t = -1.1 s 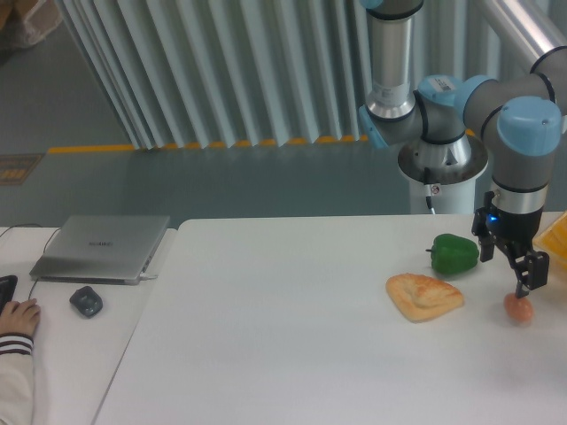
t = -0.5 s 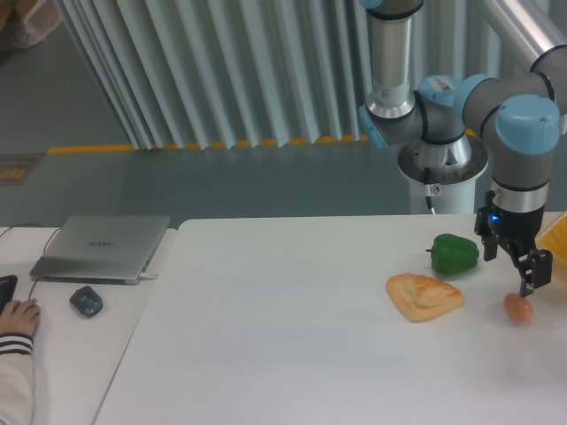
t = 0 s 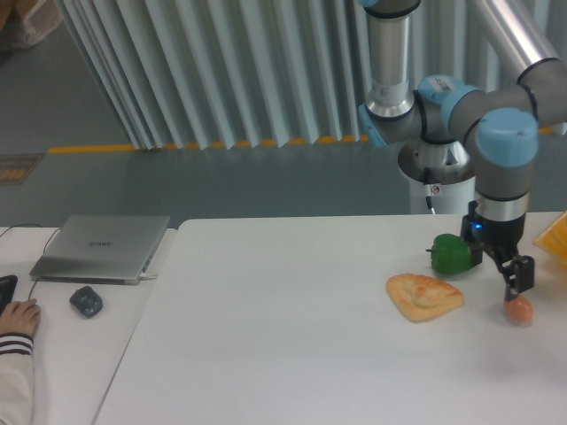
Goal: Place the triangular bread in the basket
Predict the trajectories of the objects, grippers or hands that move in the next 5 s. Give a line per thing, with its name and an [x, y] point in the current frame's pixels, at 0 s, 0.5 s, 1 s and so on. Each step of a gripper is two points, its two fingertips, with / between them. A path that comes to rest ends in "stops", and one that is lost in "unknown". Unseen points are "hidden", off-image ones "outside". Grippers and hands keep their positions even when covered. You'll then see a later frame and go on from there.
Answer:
triangular bread: [423, 297] [423, 297] [423, 297] [423, 297] [423, 297] [424, 297] [427, 298] [429, 298] [443, 290] [486, 267] [519, 251]
gripper: [512, 297]/[479, 265] [456, 300]/[425, 272] [433, 306]/[407, 278] [437, 297]/[414, 267] [426, 301]/[404, 272] [431, 305]/[409, 275] [431, 301]/[417, 283] [426, 295]/[422, 290] [435, 283]/[432, 279] [481, 264]/[477, 261] [549, 229]/[546, 224]

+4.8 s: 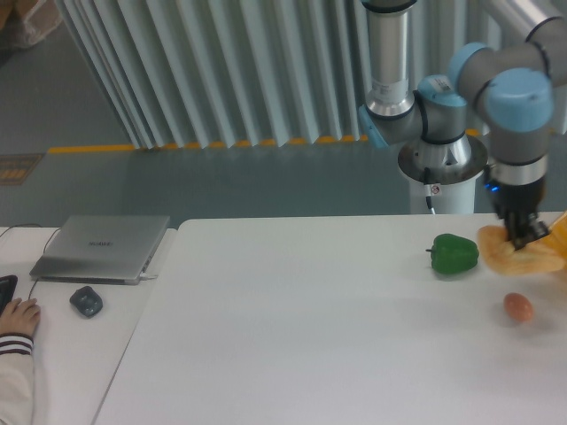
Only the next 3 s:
gripper: [518, 246]/[515, 242] outside outside outside outside outside outside/[565, 230]

